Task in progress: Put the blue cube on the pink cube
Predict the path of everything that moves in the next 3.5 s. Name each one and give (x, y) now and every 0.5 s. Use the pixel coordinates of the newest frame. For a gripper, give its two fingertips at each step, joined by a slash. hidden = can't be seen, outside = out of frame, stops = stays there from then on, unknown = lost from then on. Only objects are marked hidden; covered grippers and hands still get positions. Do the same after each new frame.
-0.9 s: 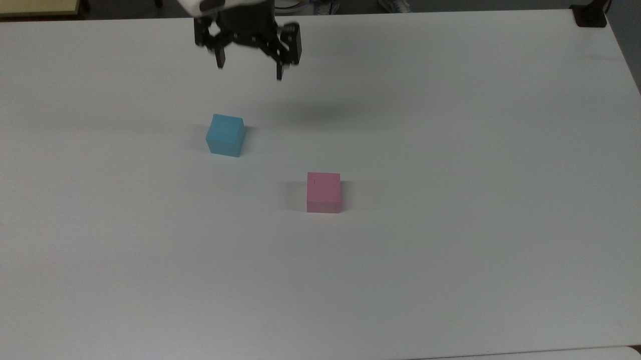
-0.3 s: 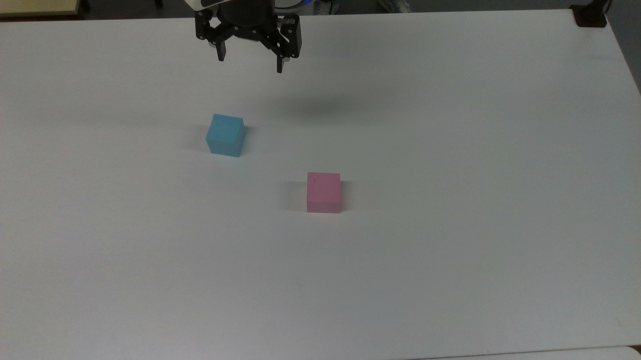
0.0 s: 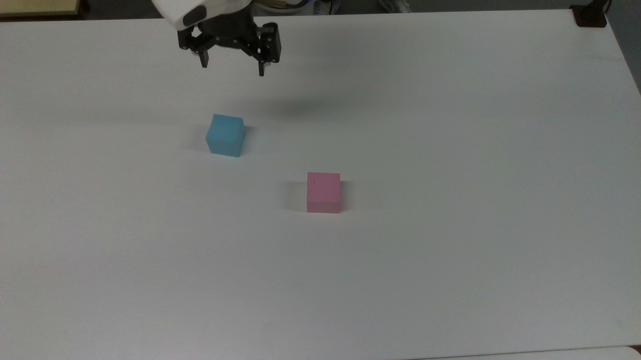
blue cube: (226, 135) (226, 135) (226, 135) (220, 141) (225, 148) (304, 166) (317, 183) (321, 183)
black robot gripper: (204, 67)/(261, 75) (203, 102)/(253, 110) (199, 124)/(244, 132) (199, 137)/(237, 144) (206, 147)/(243, 153) (285, 167)/(322, 168) (299, 183)/(335, 183) (303, 182)/(340, 186)

